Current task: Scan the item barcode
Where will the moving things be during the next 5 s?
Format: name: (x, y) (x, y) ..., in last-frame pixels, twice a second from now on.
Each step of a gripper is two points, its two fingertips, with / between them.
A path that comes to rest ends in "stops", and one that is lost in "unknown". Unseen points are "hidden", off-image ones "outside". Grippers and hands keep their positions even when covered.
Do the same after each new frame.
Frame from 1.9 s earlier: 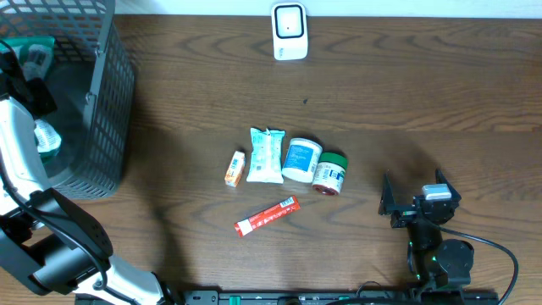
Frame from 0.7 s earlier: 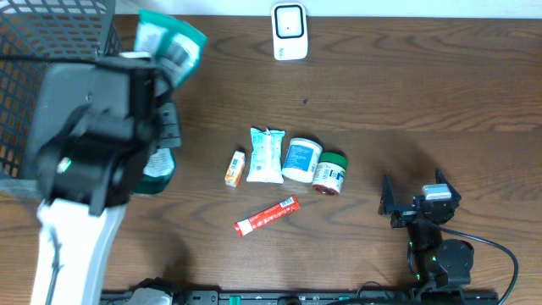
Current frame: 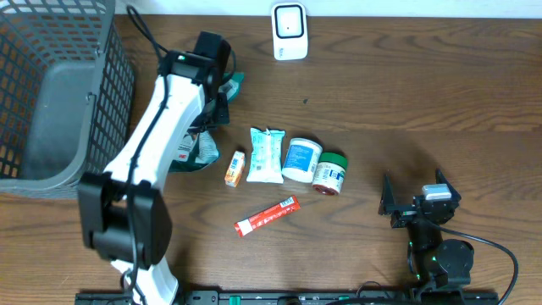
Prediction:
green and white flat pouch: (201, 120) (193, 118) (189, 116) (187, 114) (185, 113) (183, 119) (183, 119) (183, 119) (183, 119) (183, 119) (185, 125)
robot's left gripper: (202, 125)/(203, 125) (190, 112)/(192, 112) (194, 120)/(195, 119) (191, 115)/(194, 114) (189, 114)/(192, 113) (167, 97)/(198, 87) (135, 97)/(174, 85) (150, 129)/(164, 125) (161, 133)/(162, 133) (177, 96)/(178, 95) (187, 114)/(188, 114)

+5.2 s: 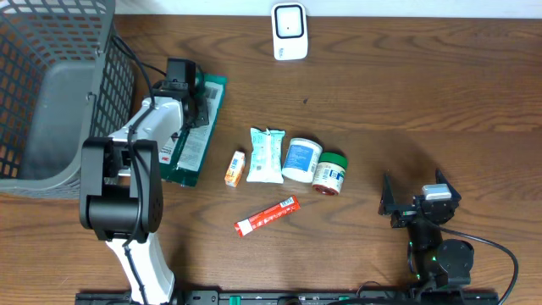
green and white flat pouch: (186, 128) (193, 131) (199, 134) stops
robot's left gripper: (190, 119)/(192, 119) (199, 121)/(201, 120) (201, 112)/(202, 112) (118, 84)/(131, 77) (68, 98)/(106, 72) stops
robot's right gripper: (385, 175)/(433, 171) (385, 175)/(433, 171) (385, 175)/(433, 171) (385, 175)/(433, 171) (385, 175)/(433, 171) (385, 175)/(433, 171) (385, 175)/(433, 171) (385, 175)/(433, 171) (385, 175)/(432, 171) (403, 168)/(457, 163) (393, 140)/(444, 131)

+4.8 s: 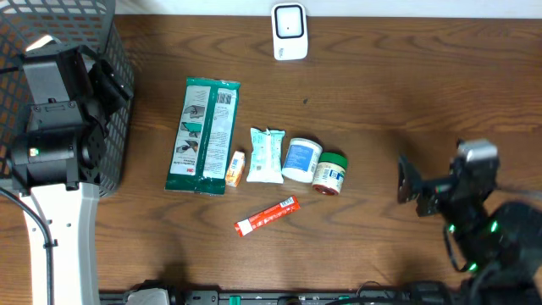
robot's right gripper: (398, 151)/(452, 141) (377, 127)/(423, 122) (360, 133)/(399, 136) (351, 144)/(385, 155) (341, 162)/(372, 178) (327, 163)/(360, 176) (331, 151)/(368, 163) (325, 157)/(361, 166) (323, 164)/(359, 172) (328, 165)/(363, 172) (328, 161)/(361, 168)

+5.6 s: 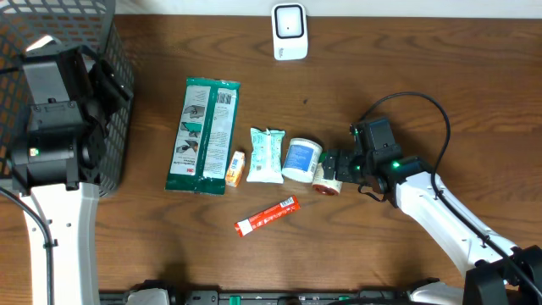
small jar with green lid: (329, 174) (330, 175) (336, 177) (340, 180) (341, 181) (340, 181) (337, 178) (337, 179) (338, 182) (338, 181) (341, 175)
robot's right gripper: (323, 163)/(357, 168) (324, 162)/(356, 170) (327, 170)/(354, 178) (331, 168)/(360, 177) (332, 169)/(360, 181) (333, 166)/(362, 183) (333, 161)/(357, 182) (335, 161)/(354, 180) (333, 163)/(357, 177) stops

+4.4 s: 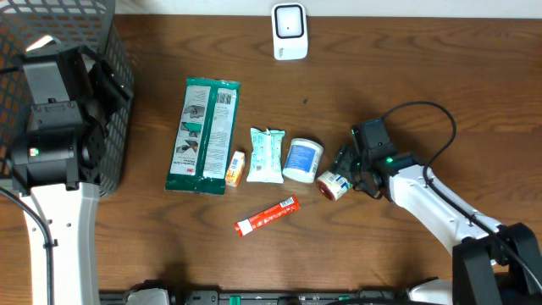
small jar with green lid: (337, 182) (340, 176) (344, 170) (349, 166) (361, 170) (366, 170) stops
robot's right gripper: (334, 163)/(358, 177) (336, 166)/(355, 177) (337, 162)/(358, 169) (346, 158)/(369, 161) (356, 156)/(380, 157) (351, 166)/(385, 167) (352, 161)/(390, 161) (356, 152)/(399, 152) (352, 156)/(395, 156) (374, 137)/(420, 140) (358, 131)/(403, 133)

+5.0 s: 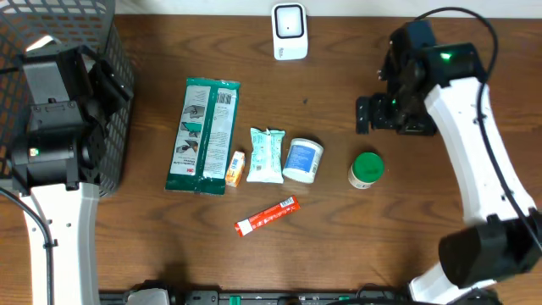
robot's right gripper: (358, 131)/(403, 133) (349, 153)/(390, 160) (347, 161)/(385, 172) (345, 165)/(381, 176) (347, 164)/(377, 174) (342, 169)/(373, 178) (343, 168)/(371, 174) (339, 167)/(376, 169) (341, 160)/(381, 162) (341, 164)/(376, 168) (341, 163)/(376, 171)

